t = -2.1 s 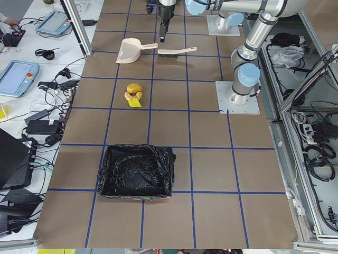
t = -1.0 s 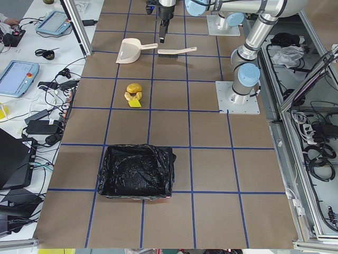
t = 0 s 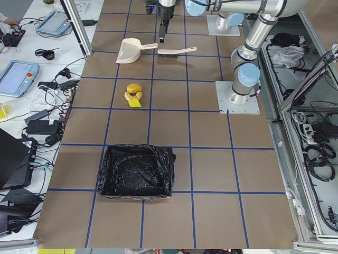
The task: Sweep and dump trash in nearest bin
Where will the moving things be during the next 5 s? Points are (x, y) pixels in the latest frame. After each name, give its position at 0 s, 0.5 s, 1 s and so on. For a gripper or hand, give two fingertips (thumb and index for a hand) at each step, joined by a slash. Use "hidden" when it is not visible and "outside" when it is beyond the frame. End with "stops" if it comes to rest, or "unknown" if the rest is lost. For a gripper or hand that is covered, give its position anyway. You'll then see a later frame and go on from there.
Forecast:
beige hand brush: (174, 52) (174, 52) (174, 52) (174, 52) (174, 52) (174, 52) (174, 52) (175, 50) (176, 47) (177, 44) (177, 41)
robot's left gripper: (161, 43)/(165, 33) (158, 45)/(160, 35) (146, 50)/(149, 40) (134, 50)/(137, 41) (136, 47)/(138, 38) (144, 47)/(146, 38) (150, 48)/(152, 39) (151, 50)/(152, 42) (149, 52)/(151, 44) (150, 50)/(151, 46) (151, 51)/(151, 48)
robot's right gripper: outside outside (180, 13)/(180, 5) (190, 45)/(190, 36) (193, 53)/(193, 45) (192, 53)/(192, 46) (193, 53)/(193, 47) (193, 52)/(193, 49) (193, 52)/(193, 49) stops

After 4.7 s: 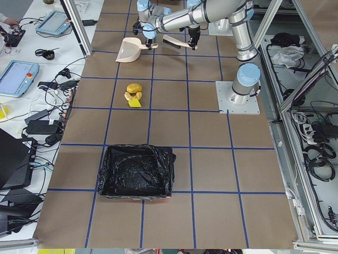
beige dustpan: (132, 49) (132, 50) (129, 55) (125, 60) (125, 66) (127, 76) (132, 89) (135, 101) (132, 109) (129, 117) (131, 119)
beige hand brush: (177, 43) (177, 40) (178, 40) (179, 39) (180, 39) hidden hidden (152, 56) (148, 65) (145, 74) (144, 78)
robot's left gripper: (150, 50)/(151, 47) (151, 53)/(152, 50) (144, 60)/(146, 57) (140, 66)/(143, 64) (139, 74)/(143, 71) (140, 87)/(145, 85) (139, 103)/(145, 101) (134, 119)/(140, 118) (127, 131)/(133, 131) (125, 137)/(131, 137) (129, 139)/(135, 138)
robot's right gripper: (193, 50)/(195, 48) (192, 49)/(194, 47) (191, 49)/(193, 47) (190, 49)/(192, 46) (186, 48)/(189, 45) (180, 50)/(182, 48) (173, 57)/(175, 55) (166, 68)/(169, 65) (162, 78)/(164, 75) (163, 85)/(165, 83) (163, 89)/(165, 87)

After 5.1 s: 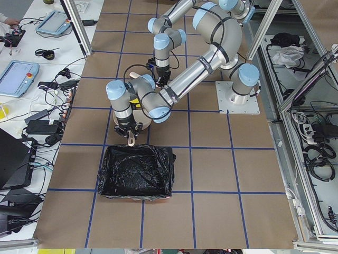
beige dustpan: (132, 120) (134, 118) (135, 117) (135, 114) (136, 113) (136, 113) (135, 113) (134, 112) (132, 112) (130, 110) (129, 117)
beige hand brush: (144, 79) (145, 83) (145, 87) (145, 93) (146, 95) (146, 93) (149, 88) (153, 77) (158, 67) (166, 56) (170, 51)
yellow sponge wedge: (135, 103) (135, 103) (135, 105) (137, 107) hidden hidden hidden hidden hidden (134, 112) hidden
robot's left gripper: (130, 139)/(136, 139) (131, 139)/(137, 138) (132, 137)/(138, 136) (132, 133)/(137, 132) (131, 131)/(137, 131) (131, 131)/(137, 131) (131, 131)/(137, 131) (131, 131)/(137, 131) (129, 131)/(135, 131) (125, 129)/(132, 129) (125, 133)/(132, 133)
robot's right gripper: (163, 90)/(165, 88) (163, 92)/(165, 89) (164, 94)/(165, 91) (164, 96)/(164, 94) (163, 100)/(162, 97) (166, 102)/(165, 100) (169, 97)/(169, 95) (171, 85)/(171, 82) (178, 71)/(179, 68) (185, 56)/(185, 54) (191, 52)/(191, 49)

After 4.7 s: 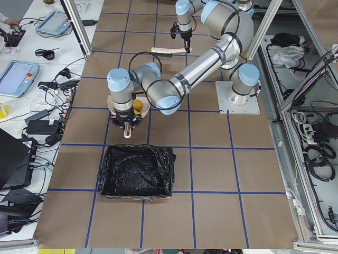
beige dustpan: (128, 108) (129, 122) (130, 135) (131, 149) (131, 169) (126, 177) (121, 183) (117, 188) (115, 184) (111, 173) (103, 147)
golden oval bread roll: (136, 105) (139, 118) (142, 130) (145, 143) (147, 163) (148, 163) (148, 160) (149, 158) stops
curved croissant piece: hidden hidden hidden (120, 146) (119, 166) hidden hidden hidden hidden hidden (122, 167)
yellow sponge wedge: (134, 112) hidden hidden hidden hidden hidden hidden (138, 180) (136, 182) (134, 185) (133, 186)
robot's left gripper: (125, 130)/(132, 130) (126, 137)/(133, 137) (127, 156)/(135, 156) (130, 178)/(138, 177) (130, 200)/(139, 200) (120, 215)/(129, 215) (112, 221)/(121, 222) (108, 211)/(118, 212) (106, 207)/(116, 210) (98, 192)/(108, 196) (90, 165)/(99, 168)
robot's right gripper: (188, 53)/(188, 51) (191, 51)/(191, 48) (191, 51)/(192, 48) (191, 51)/(192, 49) (190, 52)/(191, 50) (191, 52)/(192, 50) (191, 53)/(191, 50) (190, 53)/(191, 47) (183, 48)/(184, 40) (178, 30)/(178, 22) (170, 7)/outside

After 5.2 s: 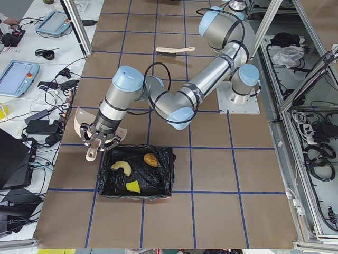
beige dustpan: (97, 131) (92, 107) (88, 84) (88, 71) (90, 60) (102, 53) (113, 45) (121, 44) (128, 44) (129, 47) (130, 49)
robot's left gripper: (88, 153)/(96, 156) (90, 127)/(98, 128) (98, 105)/(104, 104) (102, 88)/(108, 86) (109, 75)/(113, 72) (119, 62)/(123, 59) (133, 50)/(135, 47) (144, 44)/(145, 40) (147, 46)/(148, 42) (148, 48)/(149, 45) (149, 48)/(149, 45)

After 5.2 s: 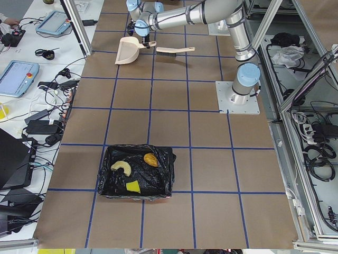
human hand: (17, 24)/(20, 22) (17, 24)/(20, 22) (17, 24)/(20, 22) (16, 23)/(20, 21) (11, 18)/(19, 17) (7, 13)/(17, 12) outside outside outside outside outside
robot's left gripper: (149, 48)/(149, 45) (149, 47)/(149, 44) (148, 48)/(148, 45) (147, 49)/(148, 42) (144, 46)/(146, 37) (143, 47)/(144, 38) (144, 51)/(145, 42) (152, 45)/(154, 36) (158, 41)/(159, 31) (159, 42)/(161, 32) (159, 45)/(161, 34)

